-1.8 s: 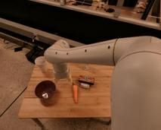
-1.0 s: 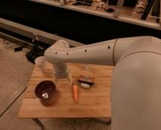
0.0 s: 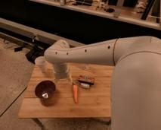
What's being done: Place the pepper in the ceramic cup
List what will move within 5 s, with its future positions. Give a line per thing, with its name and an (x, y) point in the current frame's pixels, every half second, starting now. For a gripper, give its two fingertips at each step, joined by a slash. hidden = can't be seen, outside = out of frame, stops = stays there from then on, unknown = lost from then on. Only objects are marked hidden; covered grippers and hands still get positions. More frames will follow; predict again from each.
orange pepper: (75, 93) (75, 93) (75, 93) (75, 93) (75, 93) (75, 93) (75, 93) (75, 93) (73, 94) (73, 94) (70, 87)
robot gripper: (56, 85)/(72, 84) (56, 85)/(72, 84) (56, 85)/(72, 84) (56, 85)/(72, 84) (58, 85)/(73, 84) (62, 86)/(76, 86) (66, 88)/(79, 88) (66, 90)/(78, 90) (66, 91)/(77, 90) (68, 92)/(76, 91) (65, 84)/(72, 83)

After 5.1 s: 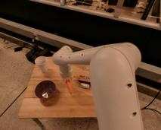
orange pepper: (69, 85) (62, 72) (55, 63) (50, 58) (44, 54) (42, 56) (41, 56) (37, 54) (37, 54) (39, 56) (40, 58)
robot gripper: (64, 81)/(71, 81) (57, 70)/(64, 69) (51, 61)/(57, 60) (45, 56)/(51, 54) (39, 53)/(44, 51) (38, 54)/(42, 52) (36, 55)/(40, 52) (32, 52)/(36, 50) (31, 52)/(35, 50) (33, 53)/(37, 51) (36, 55)/(39, 53)

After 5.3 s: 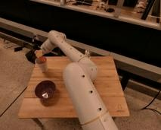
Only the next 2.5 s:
orange pepper: (42, 59) (41, 62) (41, 64) stops
robot gripper: (37, 56)/(41, 54) (35, 57)/(40, 53) stops

